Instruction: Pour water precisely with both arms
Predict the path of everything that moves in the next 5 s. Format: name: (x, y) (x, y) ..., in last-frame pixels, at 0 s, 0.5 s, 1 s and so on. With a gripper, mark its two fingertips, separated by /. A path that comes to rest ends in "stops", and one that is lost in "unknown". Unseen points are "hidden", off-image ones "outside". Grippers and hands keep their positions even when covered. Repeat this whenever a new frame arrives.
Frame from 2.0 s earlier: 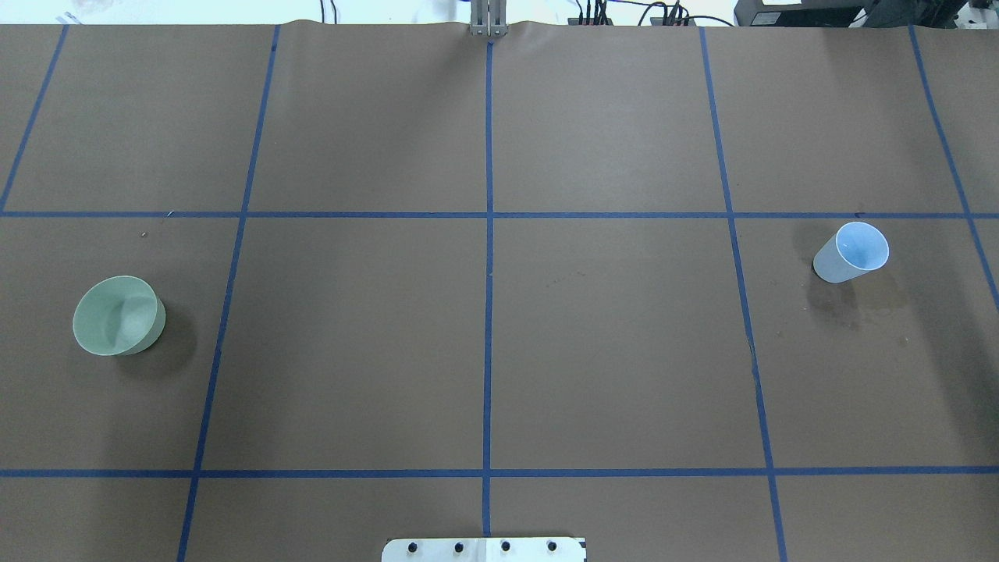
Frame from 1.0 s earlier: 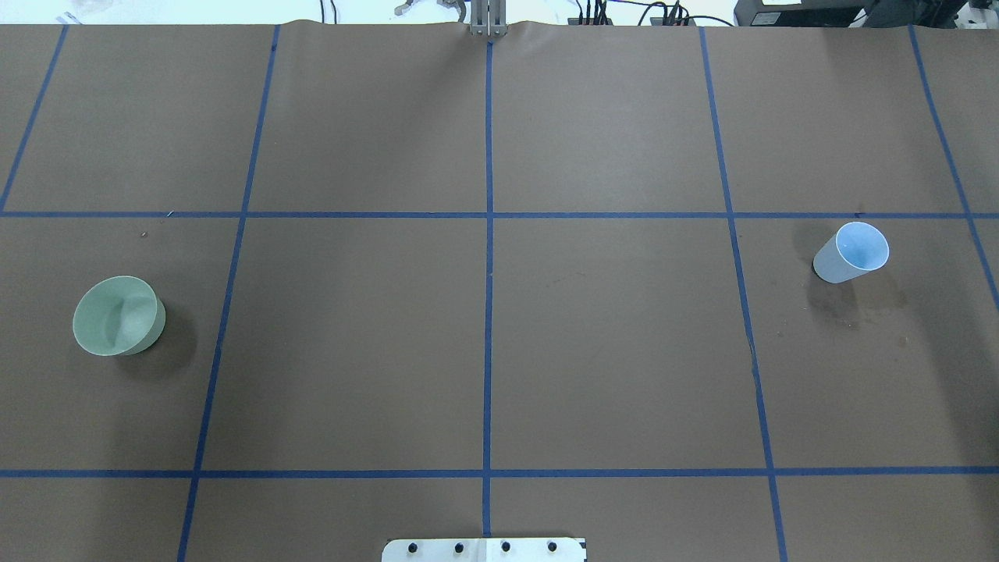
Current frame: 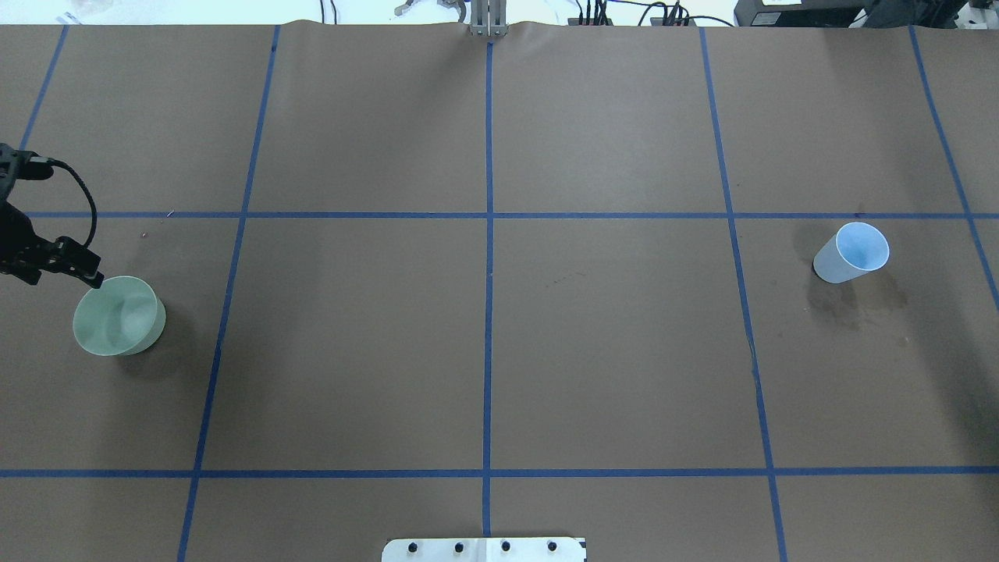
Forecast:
pale green bowl: (119, 315) (119, 315) (127, 310) (136, 305) (211, 292) (323, 276) (435, 260) (483, 253) stops
robot's left gripper: (34, 278)/(93, 282) (51, 292)/(110, 296) (61, 301)/(101, 303) (85, 303)/(90, 304) (146, 277)/(147, 277) (330, 259)/(331, 259) (434, 256)/(435, 256) (450, 258)/(451, 258) (446, 257)/(470, 252) (428, 251)/(484, 239) (427, 248)/(483, 236)
robot's right gripper: outside outside outside outside outside outside outside outside (975, 249)/outside (881, 259)/(920, 234) (872, 255)/(909, 234)

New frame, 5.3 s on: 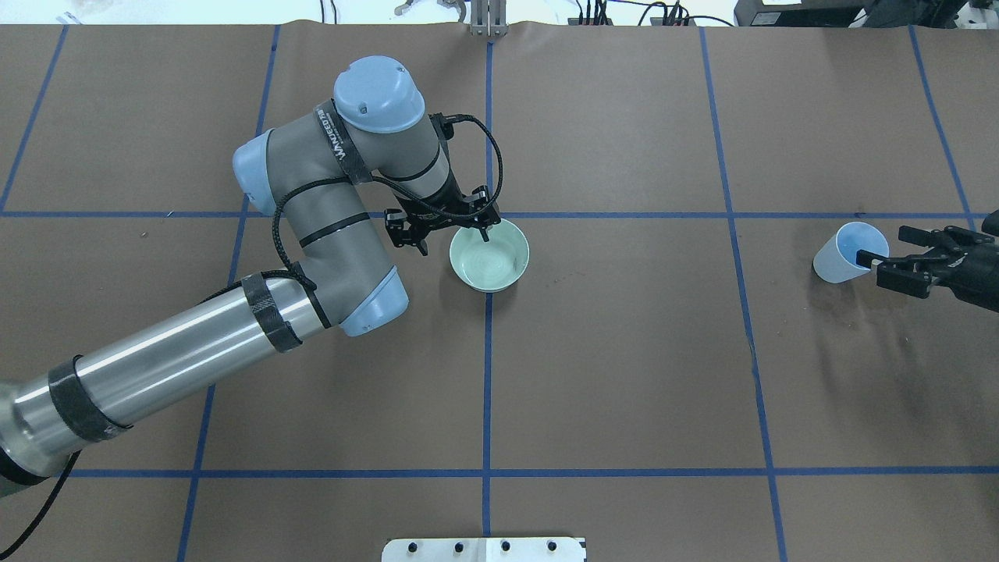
light blue cup: (851, 251) (851, 251) (849, 251) (837, 246) (785, 238) (680, 232) (574, 226) (529, 223) (534, 228) (541, 233) (542, 232)
robot's left gripper: (427, 248)/(483, 236) (427, 248)/(482, 235) (426, 248)/(481, 236) (424, 247)/(479, 235) (419, 235)/(475, 222) (314, 206)/(369, 196) (246, 196)/(300, 190) (242, 197)/(296, 191) stops
robot's right gripper: (855, 256)/(894, 233) (843, 269)/(884, 241) (816, 266)/(856, 238) (807, 262)/(839, 239) (771, 234)/(804, 213) (649, 215)/(689, 192) (528, 240)/(567, 211) (510, 239)/(538, 204) (523, 246)/(538, 207) (531, 249)/(537, 207) (545, 252)/(546, 208)

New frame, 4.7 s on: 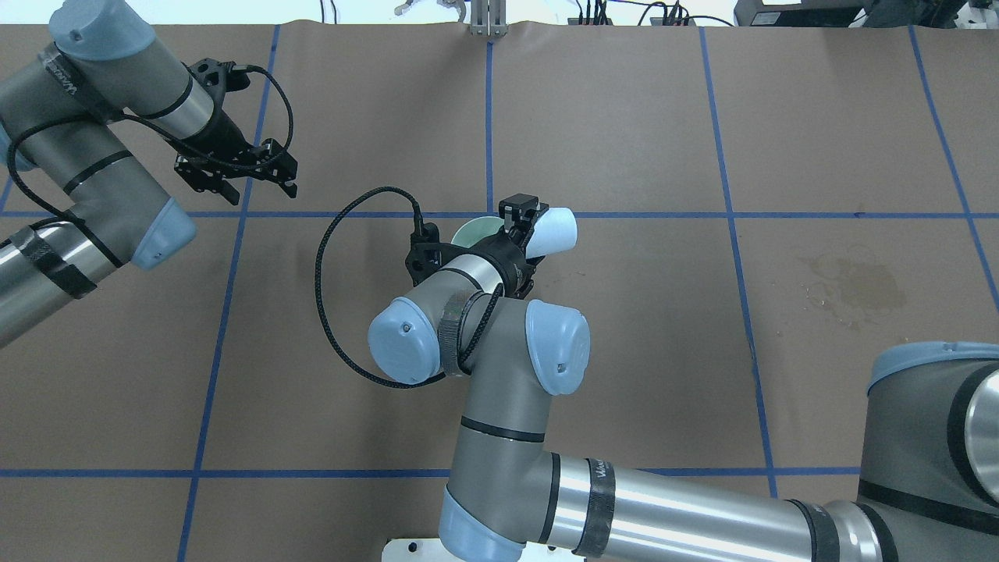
light blue cup: (543, 233) (542, 231) (541, 229) (566, 221) (667, 197) (761, 202) (854, 214) (944, 226) (943, 231) (941, 239) (938, 252)
robot's right gripper: (537, 250)/(540, 207) (547, 250)/(547, 206) (530, 246)/(537, 203) (544, 238)/(581, 209) (631, 202)/(677, 194) (773, 201)/(816, 201) (857, 217)/(897, 218) (909, 228)/(949, 227) (910, 231)/(949, 232) (907, 237)/(952, 239) (898, 249)/(947, 250)

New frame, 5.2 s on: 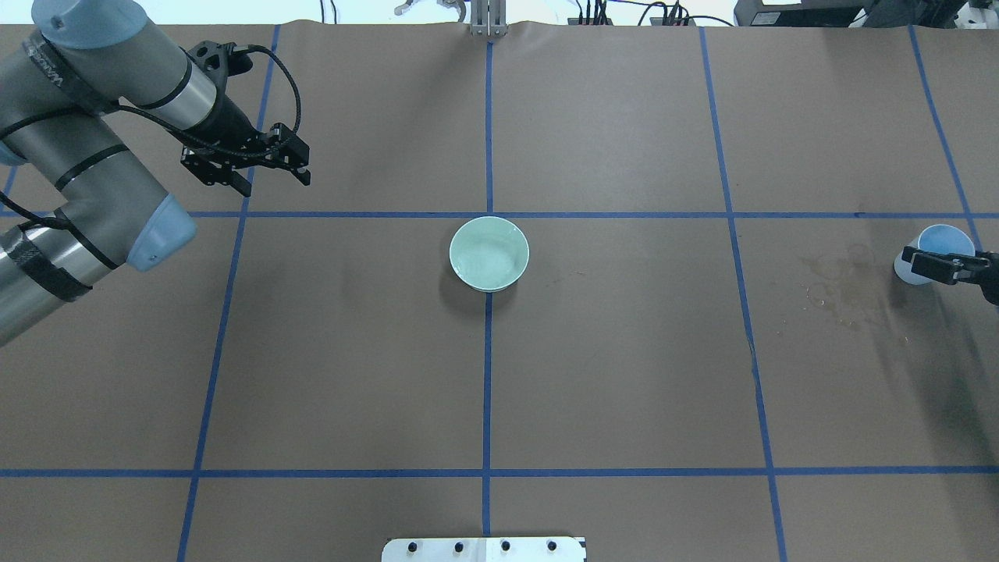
pale green bowl: (489, 254) (489, 254) (489, 254) (489, 254) (489, 254) (489, 254) (440, 243) (265, 264) (142, 276) (97, 277) (83, 286)
robot's left gripper: (252, 191)/(306, 181) (252, 192)/(306, 182) (276, 190)/(333, 179) (381, 234)/(439, 228) (419, 269)/(475, 265) (444, 267)/(459, 266) (408, 243)/(410, 243) (225, 260)/(226, 261) (108, 269)/(109, 269) (57, 271)/(59, 271) (31, 268)/(44, 272)
robot's right gripper: (903, 253)/(952, 253) (953, 246)/outside outside outside outside outside outside stops

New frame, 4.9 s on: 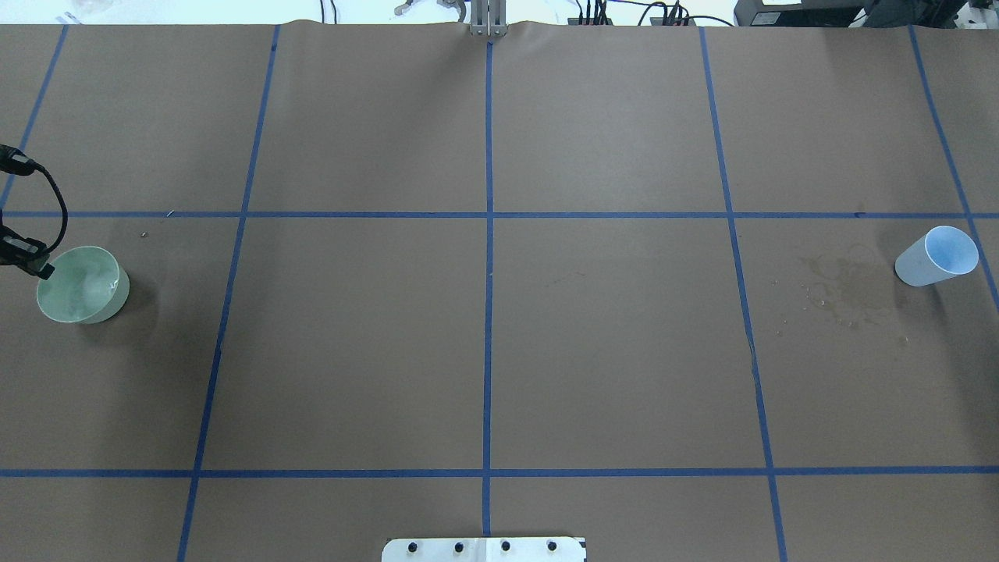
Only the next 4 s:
robot's left gripper: (38, 272)/(47, 274) outside/(25, 241) outside outside outside outside outside stops

